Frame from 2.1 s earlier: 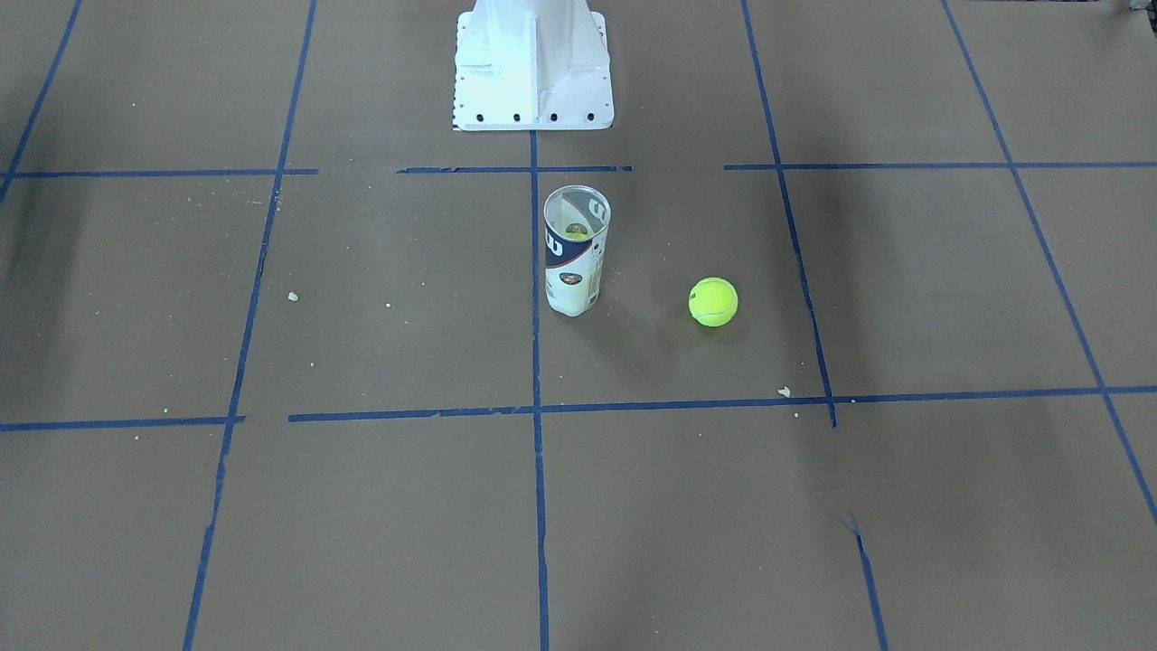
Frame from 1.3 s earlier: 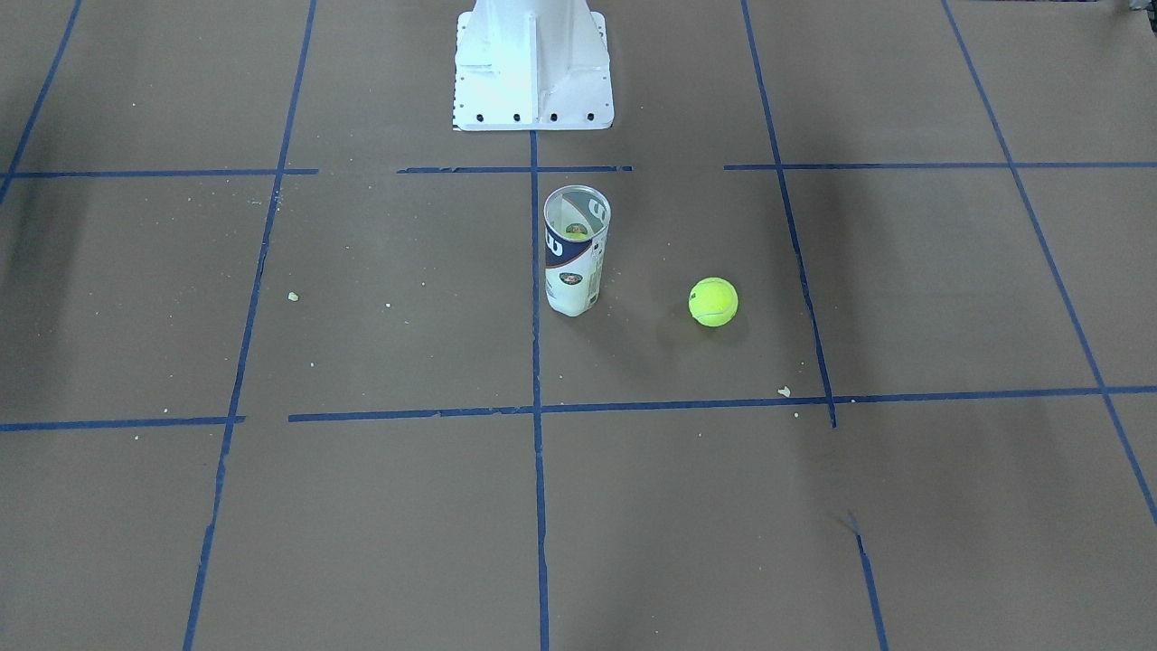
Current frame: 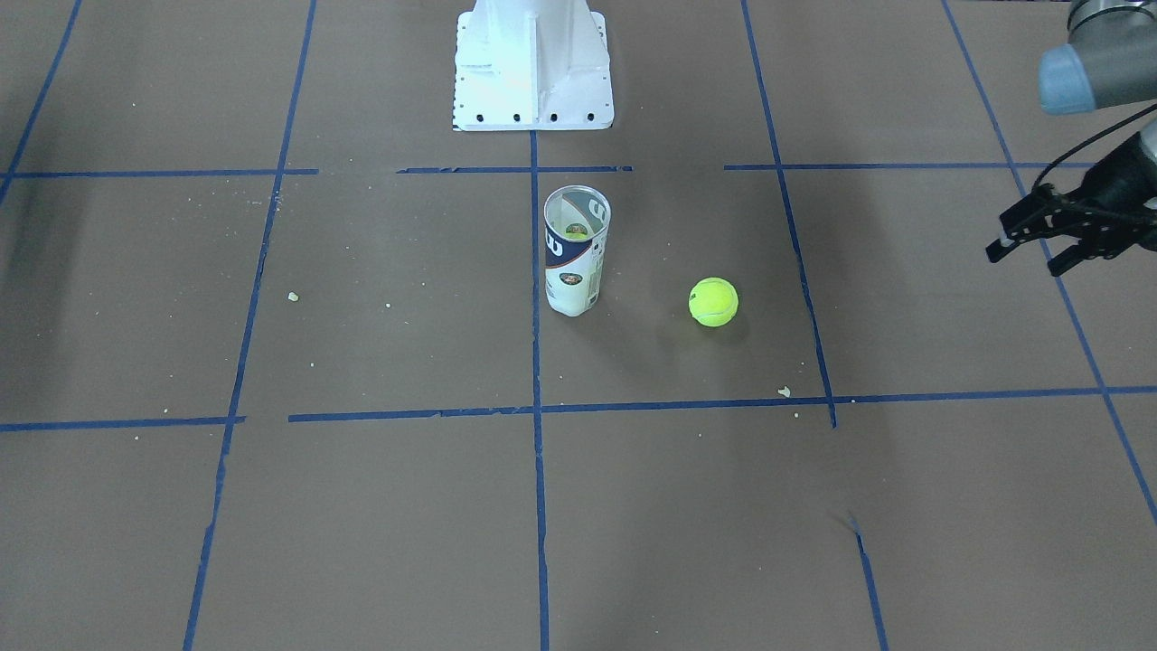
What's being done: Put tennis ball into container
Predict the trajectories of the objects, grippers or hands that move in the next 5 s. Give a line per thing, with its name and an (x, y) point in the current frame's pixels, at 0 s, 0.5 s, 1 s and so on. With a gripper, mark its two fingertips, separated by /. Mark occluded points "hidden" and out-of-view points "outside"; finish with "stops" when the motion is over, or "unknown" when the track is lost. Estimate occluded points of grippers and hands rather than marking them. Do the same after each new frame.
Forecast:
yellow-green tennis ball: (712, 302) (712, 302) (712, 302) (712, 302) (712, 302) (712, 302) (712, 302) (712, 302) (707, 275) (702, 249) (674, 220)
robot's left gripper: (1046, 273)/(988, 260) (855, 275)/(798, 277) (760, 277)/(699, 286) (752, 286)/(691, 295) (745, 299)/(687, 307) (738, 297)/(681, 304) (734, 298)/(677, 304) (741, 308)/(684, 315) (739, 315)/(692, 321) (728, 288)/(689, 295) (684, 215)/(646, 234)

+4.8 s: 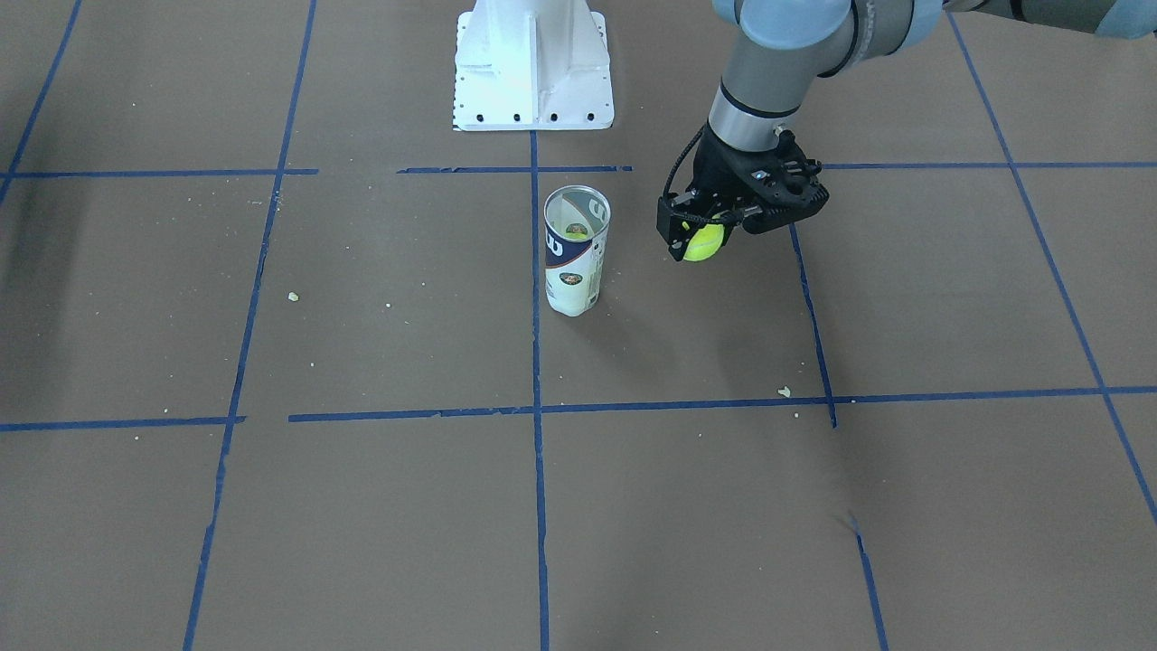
yellow-green tennis ball: (700, 235) (646, 204) (607, 185) (601, 191) (594, 198) (588, 204) (583, 212) (578, 220) stops
robot's left gripper: (716, 248)/(677, 261) (652, 186)/(615, 208) (619, 192)/(582, 217) (608, 199)/(572, 224) (607, 204)/(571, 229) (611, 206)/(572, 233) (615, 205)/(571, 235) (623, 201)/(572, 232) (777, 236)/(709, 248) (1077, 264)/(999, 259) outside

